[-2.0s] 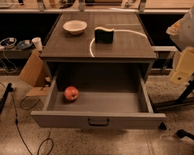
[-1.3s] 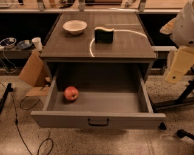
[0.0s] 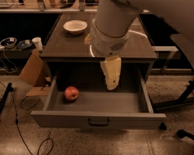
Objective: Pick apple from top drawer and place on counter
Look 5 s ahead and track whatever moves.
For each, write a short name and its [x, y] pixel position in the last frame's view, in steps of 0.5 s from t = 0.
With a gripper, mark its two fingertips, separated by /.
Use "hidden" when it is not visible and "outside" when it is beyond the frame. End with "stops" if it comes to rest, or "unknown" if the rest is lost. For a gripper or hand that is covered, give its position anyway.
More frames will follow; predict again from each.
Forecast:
robot gripper: [111, 89]/[85, 42] [106, 90]/[76, 49] [102, 91]/[75, 51] [96, 93]/[74, 55] [92, 94]/[74, 58] [87, 96]/[73, 62] [83, 99]/[71, 67] [81, 103]/[69, 74] [79, 106]/[68, 79] [77, 107]/[67, 83] [76, 105]/[69, 86]

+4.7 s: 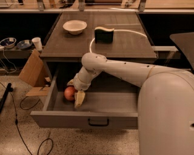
red apple: [71, 94] [73, 94] [75, 91] [79, 85] [78, 76] [76, 66] [74, 58] [73, 50] [75, 45] [76, 43] [78, 43]
robot gripper: [76, 107]/[67, 84] [76, 104]/[70, 87] [78, 99]/[73, 84] [81, 93]/[76, 78] [81, 85]/[76, 68] [78, 76]/[73, 58] [76, 68]/[71, 50] [75, 60]/[71, 43] [75, 54]/[73, 38] [76, 53]/[75, 37] [77, 53]/[76, 37]

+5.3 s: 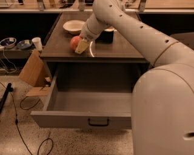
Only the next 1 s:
red apple: [78, 44] [78, 40] [79, 38]
robot gripper: [77, 53]/[76, 37] [77, 52]/[77, 34] [76, 55]/[77, 31]

